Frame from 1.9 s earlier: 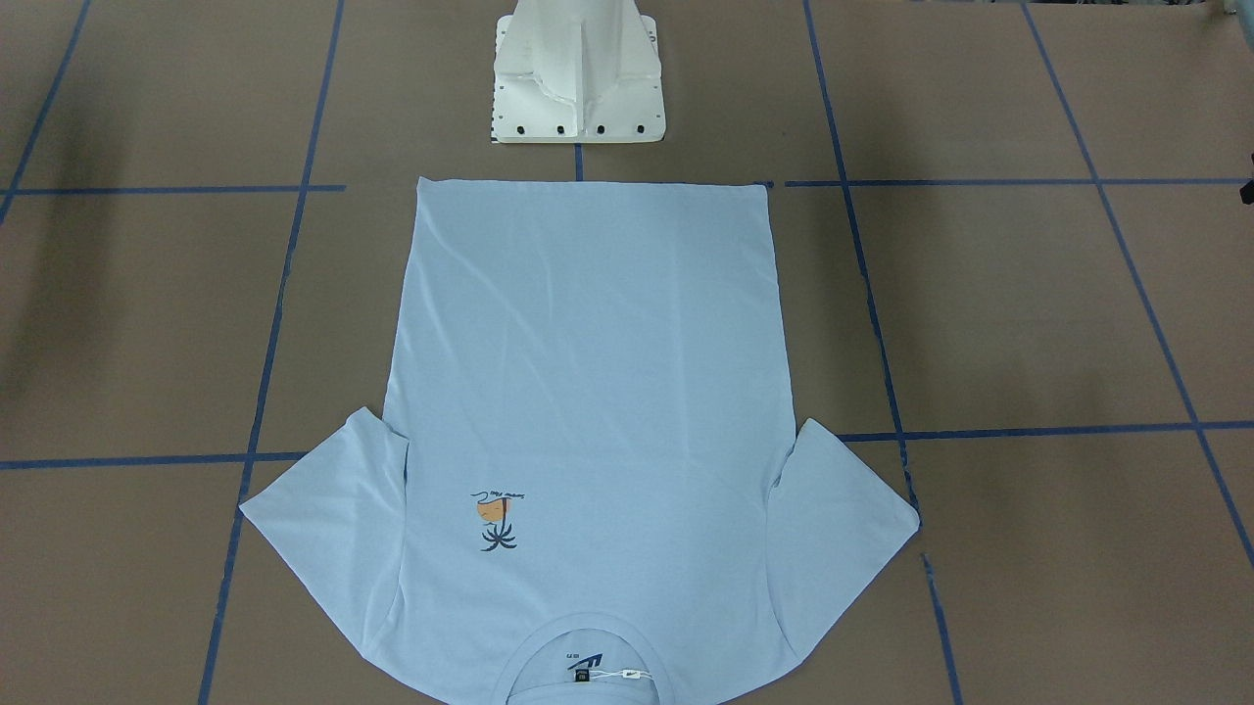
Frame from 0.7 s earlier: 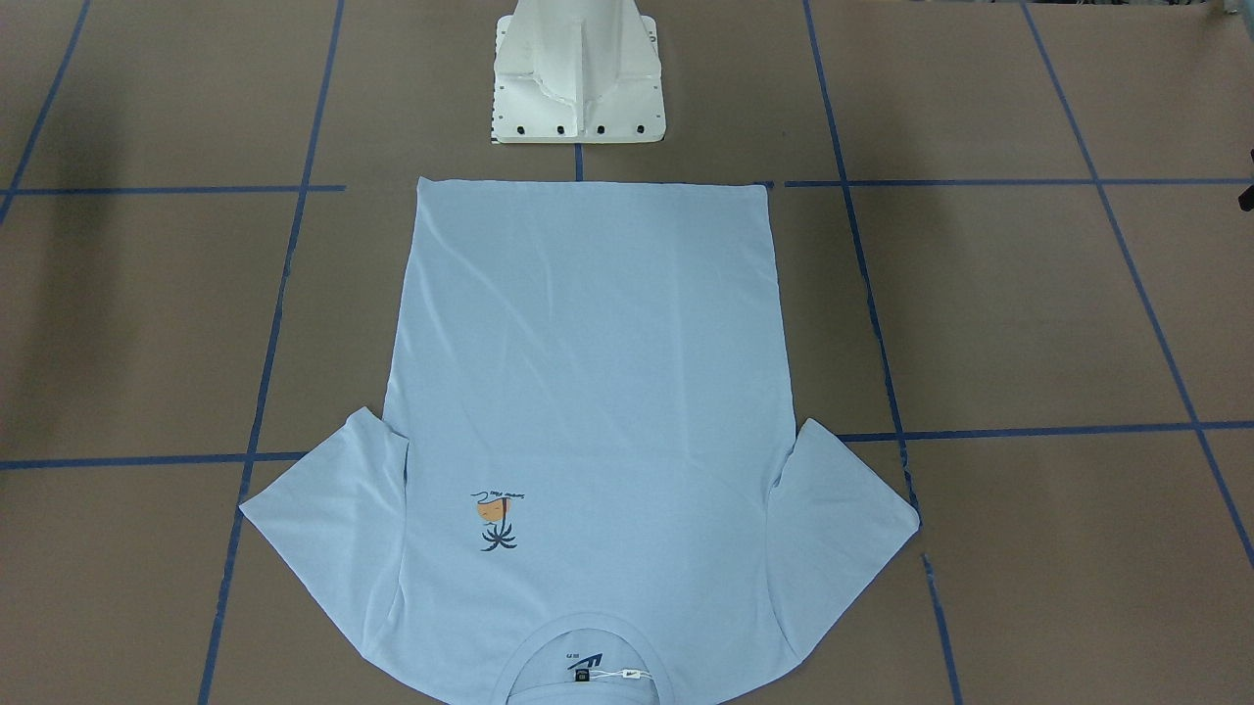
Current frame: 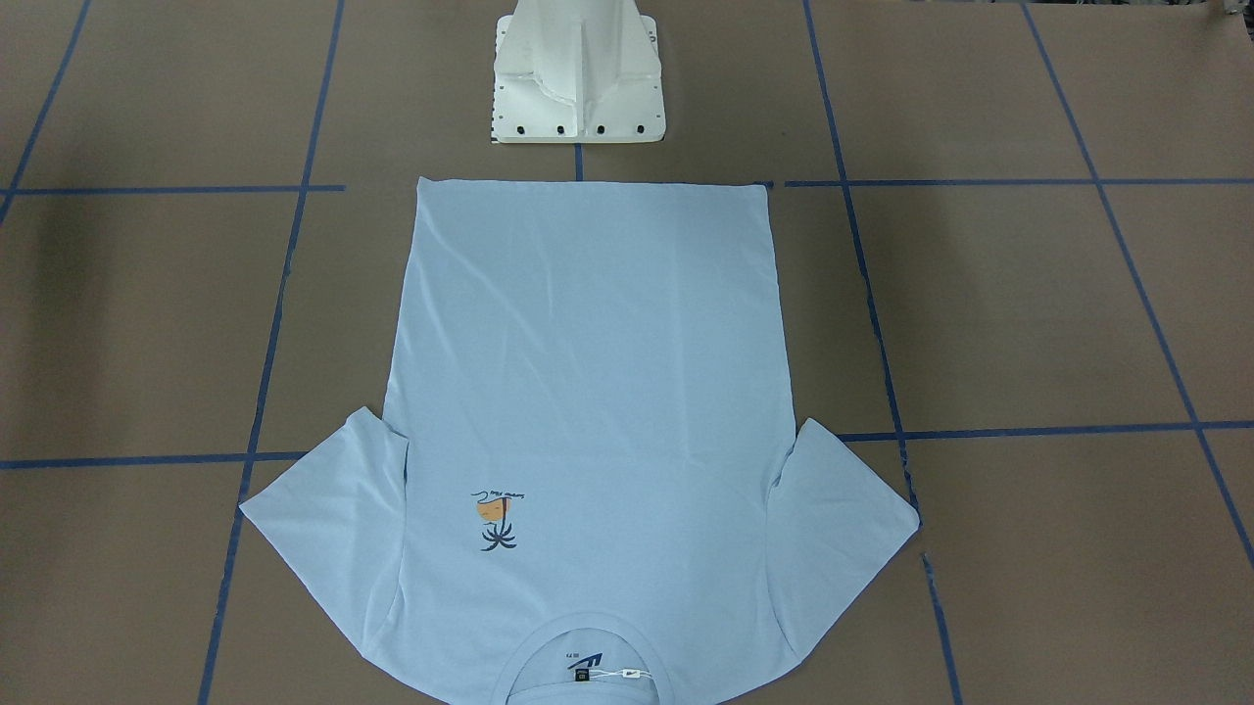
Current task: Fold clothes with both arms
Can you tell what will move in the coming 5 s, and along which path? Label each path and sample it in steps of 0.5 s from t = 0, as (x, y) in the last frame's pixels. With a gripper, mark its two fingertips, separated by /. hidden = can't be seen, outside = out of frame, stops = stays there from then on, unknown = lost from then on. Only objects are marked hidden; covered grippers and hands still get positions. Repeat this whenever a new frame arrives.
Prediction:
robot's right gripper: outside outside (135, 460)/(36, 477) (229, 487)/(148, 498) (276, 485)/(201, 493) (265, 494)/(211, 498) (264, 499)/(222, 501) (270, 509)/(233, 511) (264, 512)/(238, 513) (260, 513)/(260, 513) (336, 515)/(336, 515)

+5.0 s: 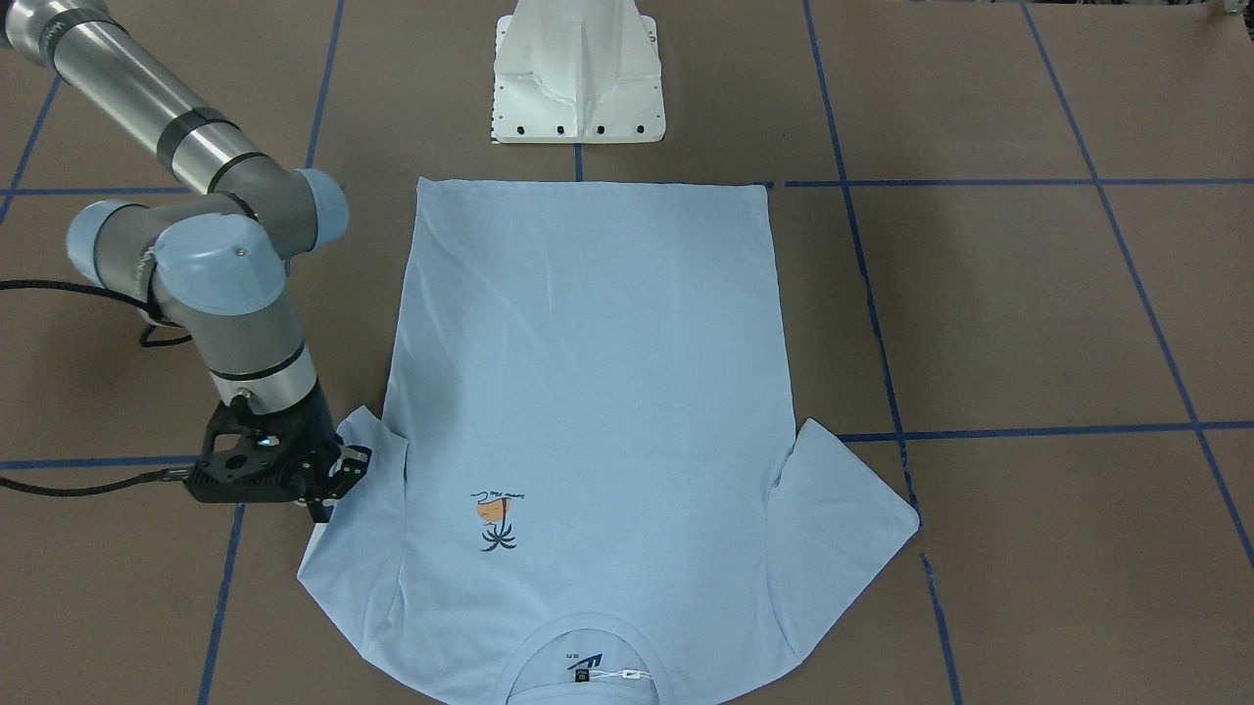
robot's left gripper: outside outside outside outside outside/(1215, 320) (1128, 440)/(1036, 409) (1004, 492)/(930, 480) (943, 525)/(897, 523) (924, 524)/(887, 522) (921, 526)/(891, 524) (903, 531)/(901, 531)
robot's right gripper: (324, 516)/(324, 516) (444, 511)/(444, 511) (483, 497)/(481, 497) (519, 501)/(452, 497) (416, 538)/(320, 540) (145, 546)/(34, 566) outside outside stops

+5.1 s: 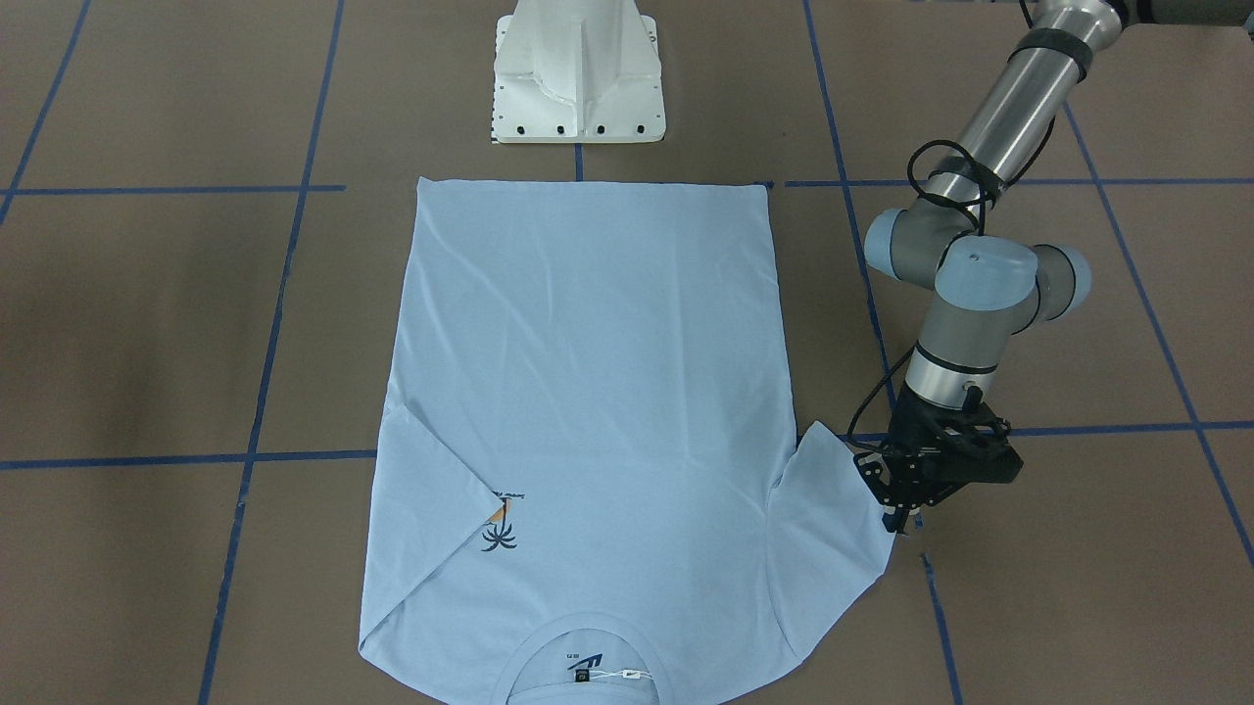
robot's left gripper: (893, 529)/(892, 529) (782, 496)/(780, 496) (725, 512)/(723, 513) (721, 518)/(707, 519) (749, 473)/(677, 470) (765, 400)/(689, 388) (777, 286)/(709, 272) (786, 218)/(726, 211) (782, 189)/(735, 190) (768, 185)/(737, 186) (765, 188)/(735, 188)
robot's right gripper: outside outside outside outside (42, 487)/outside (184, 376)/(95, 382) (320, 239)/(251, 235) (385, 177)/(326, 169) (391, 168)/(334, 160) stops

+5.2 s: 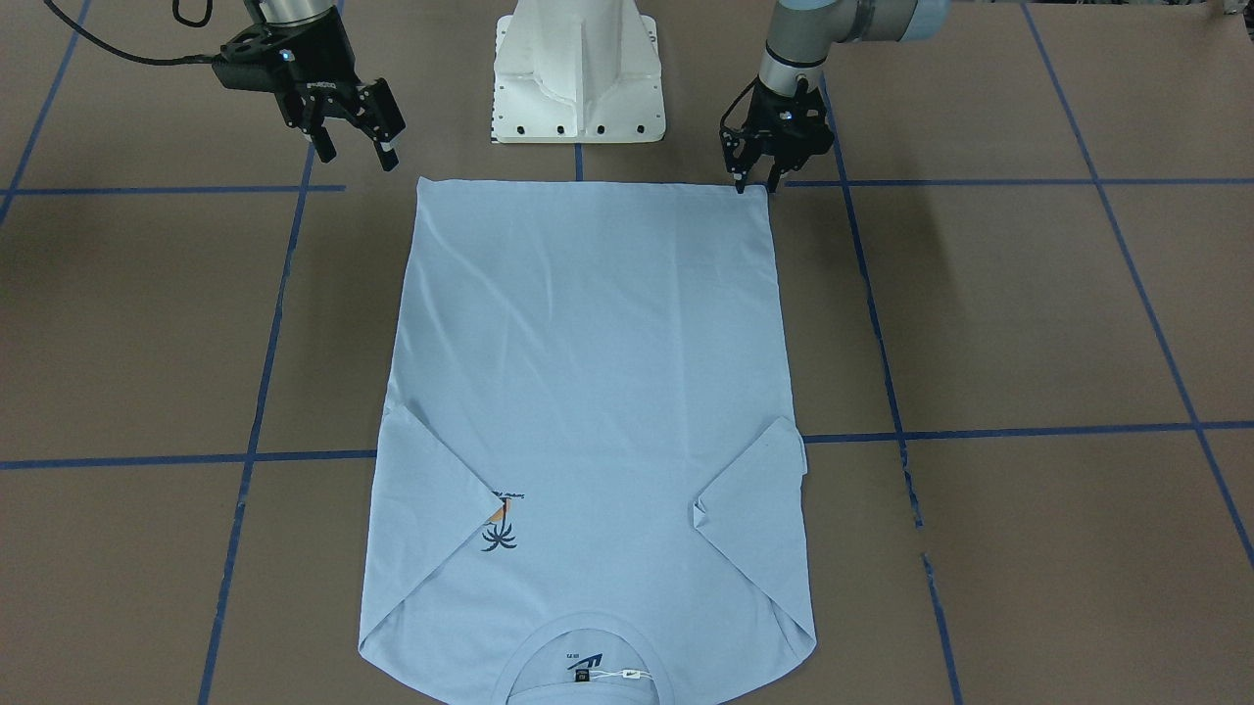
light blue T-shirt: (590, 450) (590, 450) (590, 450) (590, 450) (590, 450) (590, 450) (590, 450) (589, 450) (588, 450) (587, 443) (579, 405)
robot's left gripper: (767, 191)/(738, 192) (766, 196)/(744, 197) (755, 198)/(754, 198) (734, 196)/(734, 196) (730, 197)/(729, 197) (726, 196)/(726, 196) (726, 196)/(726, 196) (726, 196)/(725, 196) (725, 196)/(725, 196) (717, 184)/(717, 184) (731, 71)/(731, 71)
robot's right gripper: (391, 170)/(334, 163) (391, 170)/(334, 163) (392, 169)/(336, 162) (407, 166)/(360, 156) (444, 180)/(406, 168) (445, 188)/(409, 176) (442, 191)/(409, 180) (437, 193)/(412, 184) (426, 191)/(425, 191) (410, 177)/(409, 177) (366, 79)/(365, 79)

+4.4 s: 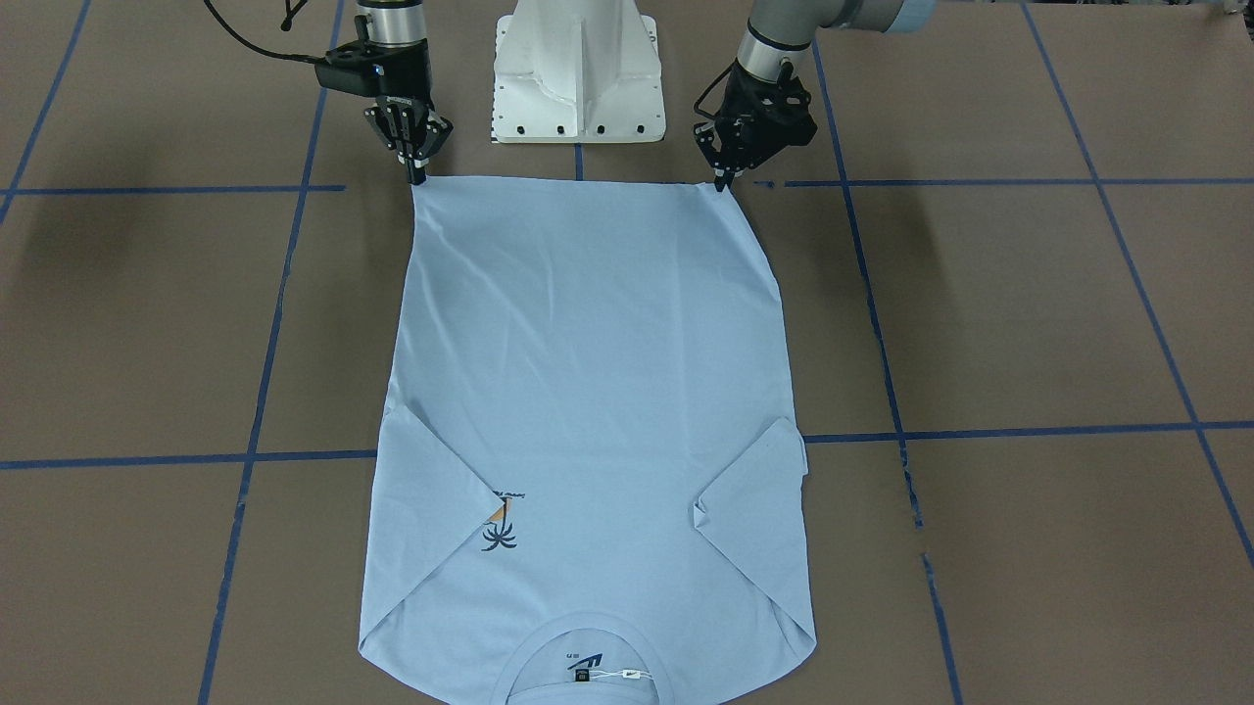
light blue T-shirt: (588, 450) (581, 412) (574, 374) (567, 336) (567, 380) (568, 425) stops
robot's left gripper: (719, 191)/(719, 191) (724, 98)/(723, 98) (753, 36)/(752, 36) (771, 133)/(770, 133) (808, 277)/(808, 277) (798, 410)/(798, 410) (790, 493)/(789, 493) (785, 510)/(784, 510) (791, 499)/(766, 497) (829, 460)/(754, 447) (834, 361)/(767, 348)
robot's right gripper: (418, 185)/(418, 184) (373, 97)/(373, 97) (344, 60)/(343, 60) (336, 106)/(335, 106) (319, 236)/(318, 235) (321, 369)/(320, 369) (344, 462)/(343, 462) (345, 486)/(344, 486) (371, 491)/(344, 479) (396, 488)/(323, 463) (389, 472)/(313, 451)

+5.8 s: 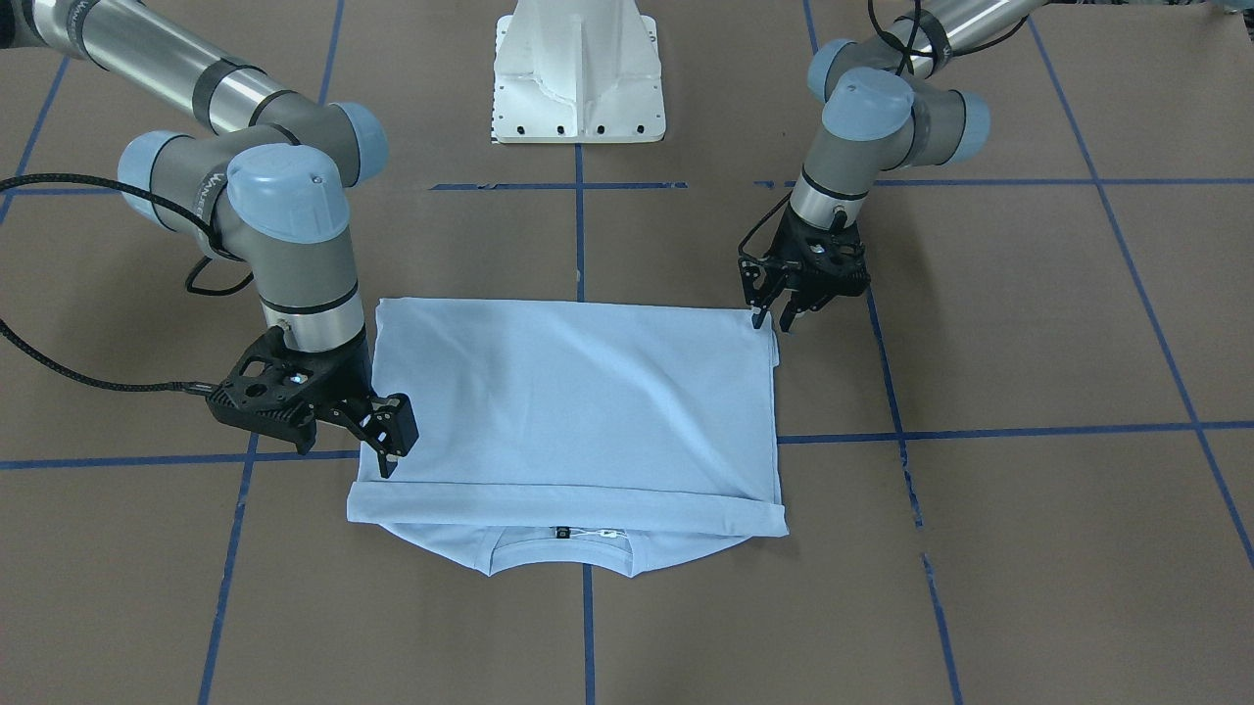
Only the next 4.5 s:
light blue T-shirt: (572, 429) (572, 429) (572, 429) (594, 438) (632, 459) (687, 493) (729, 519) stops
robot's left gripper: (780, 329)/(754, 326) (774, 325)/(749, 322) (767, 326)/(756, 325) (774, 333)/(773, 332) (869, 433)/(868, 433) (946, 600)/(945, 600) (986, 625)/(958, 621) (999, 600)/(911, 581) stops
robot's right gripper: (387, 471)/(312, 450) (385, 471)/(310, 450) (385, 472)/(309, 451) (386, 472)/(310, 451) (386, 472)/(311, 451) (388, 473)/(312, 452) (422, 474)/(347, 456) (517, 486)/(456, 466) (571, 480)/(524, 464) (567, 472)/(528, 459)

